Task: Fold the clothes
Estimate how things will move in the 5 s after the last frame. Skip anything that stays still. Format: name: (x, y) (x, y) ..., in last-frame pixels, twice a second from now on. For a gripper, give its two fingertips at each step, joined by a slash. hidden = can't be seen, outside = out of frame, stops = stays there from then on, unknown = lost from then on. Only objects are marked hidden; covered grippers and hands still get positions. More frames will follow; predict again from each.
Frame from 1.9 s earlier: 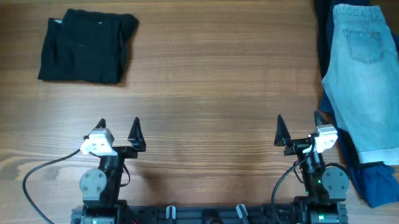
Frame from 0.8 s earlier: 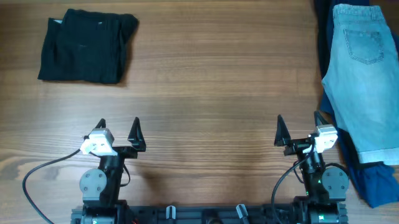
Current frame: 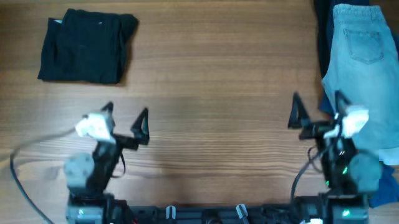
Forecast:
light blue denim shorts: (364, 86) (364, 86) (364, 86) (364, 84) (355, 78) (304, 82) (254, 86) (223, 88) (223, 88) (227, 77) (220, 89)
robot's left gripper: (113, 103)/(145, 109) (118, 49)/(149, 47) (124, 50)/(153, 44) (140, 57)/(167, 52) (140, 53)/(167, 48) (133, 49)/(160, 44) (112, 47)/(140, 38) (118, 36)/(147, 33) (125, 40)/(153, 38) (121, 31)/(150, 30) (82, 26)/(110, 16)
robot's right gripper: (297, 93)/(335, 90) (284, 21)/(320, 18) (343, 2)/(379, 9) (328, 37)/(348, 43) (345, 27)/(346, 27) (229, 50)/(229, 50) (193, 44)/(203, 36) (266, 70)/(296, 76) (285, 105)/(307, 114) (278, 53)/(278, 53) (205, 149)/(213, 138)

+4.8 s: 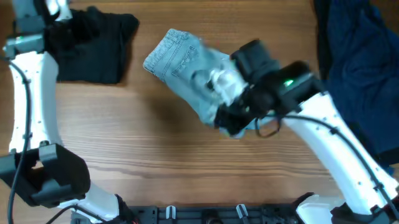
light blue denim shorts: (221, 87) (220, 93) (219, 99) (218, 105) (209, 116) (203, 121) (203, 120) (203, 118) (203, 117) stops
robot's left gripper: (80, 28)/(107, 18) (136, 13)/(163, 14) (171, 38)/(190, 42) (168, 34)/(168, 34) (121, 81)/(135, 80) (114, 63)/(122, 62) (116, 47)/(121, 46) (134, 57)/(144, 51) (135, 76)/(143, 57) (141, 89)/(143, 84) (122, 78)/(126, 69)
robot's right gripper: (217, 124)/(217, 124) (233, 71)/(266, 59) (252, 61)/(288, 55) (249, 57)/(285, 51) (248, 64)/(279, 65) (277, 81)/(288, 85) (282, 46)/(282, 46) (261, 57)/(285, 66) (260, 62)/(283, 72) stops

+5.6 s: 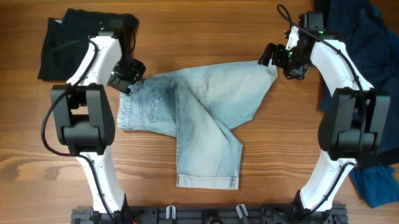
light blue denim shorts: (200, 114) (200, 117) (199, 121) (194, 126) (193, 126) (193, 126) (195, 110) (196, 90) (198, 70) (198, 68) (200, 71)
robot's left gripper: (129, 94)/(139, 81) (130, 100)/(132, 98) (150, 117)/(151, 116) (148, 172)/(158, 164) (128, 121)/(145, 96) (126, 101)/(140, 89) (143, 89)/(143, 89) (157, 55)/(157, 55) (162, 12)/(162, 11) (160, 22)/(160, 22) (160, 26)/(160, 26)
robot's right gripper: (260, 62)/(283, 72) (260, 61)/(283, 70) (260, 61)/(284, 69) (259, 61)/(283, 68) (259, 61)/(283, 67) (259, 61)/(283, 67) (259, 64)/(282, 70) (259, 61)/(280, 66) (267, 49)/(274, 51) (248, 70)/(254, 72) (249, 76)/(249, 76)

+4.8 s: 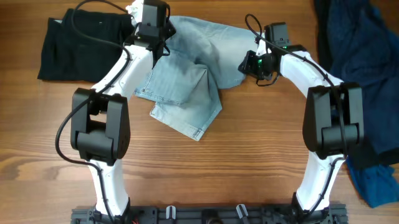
light blue denim shorts: (197, 69) (203, 73) (207, 75) (208, 75) (209, 74) (211, 73) stops
robot's left gripper: (160, 24)/(160, 24) (163, 27)/(163, 27) (162, 27)/(163, 27) (162, 29)/(162, 29) (163, 29)/(163, 29) (160, 31)/(160, 31) (146, 47)/(171, 35) (139, 84)/(164, 75) (135, 109)/(160, 98) (155, 112)/(175, 104) (162, 107)/(164, 107)
robot's right gripper: (240, 68)/(246, 71) (275, 62)/(276, 62) (257, 64)/(284, 72) (270, 55)/(275, 74) (273, 67)/(273, 67) (279, 65)/(298, 71) (275, 33)/(295, 34) (251, 74)/(270, 79) (239, 130)/(261, 131) (241, 127)/(257, 129) (242, 130)/(255, 132)

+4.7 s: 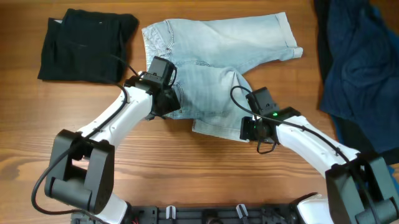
light blue denim shorts: (211, 70) (211, 70) (217, 66) (218, 66) (218, 66) (218, 67) (220, 78) (218, 72) (215, 60) (214, 51) (213, 51)
robot's left gripper: (157, 112)/(174, 105) (159, 108)/(159, 108) (150, 103)/(150, 103) (150, 104)/(150, 104) (149, 104)/(149, 104) (149, 102)/(149, 102) (140, 124)/(140, 124) (151, 110)/(152, 110) (138, 59)/(139, 59) (115, 51)/(130, 27) (133, 68)/(158, 54)
robot's right gripper: (243, 133)/(257, 135) (247, 130)/(247, 130) (288, 72)/(289, 72) (290, 74)/(321, 76) (289, 90)/(304, 95) (290, 101)/(290, 101) (308, 121)/(309, 122) (311, 72)/(312, 72) (289, 37)/(290, 37) (280, 22)/(304, 28) (263, 38)/(287, 44)

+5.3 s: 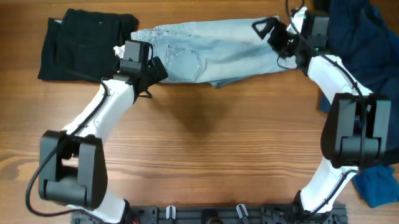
light blue denim shorts: (213, 51) (213, 51) (213, 51) (213, 51) (213, 51) (213, 50) (213, 50) (220, 52) (236, 57) stops
robot's right gripper: (253, 25)/(268, 39) (253, 38)/(269, 57) (259, 31)/(272, 45) (256, 45)/(262, 50) (256, 22)/(257, 22) (250, 16)/(269, 31) (286, 42)/(308, 53) (275, 52)/(287, 56) (307, 66)/(308, 67) (299, 66)/(319, 78) (295, 74)/(311, 82)

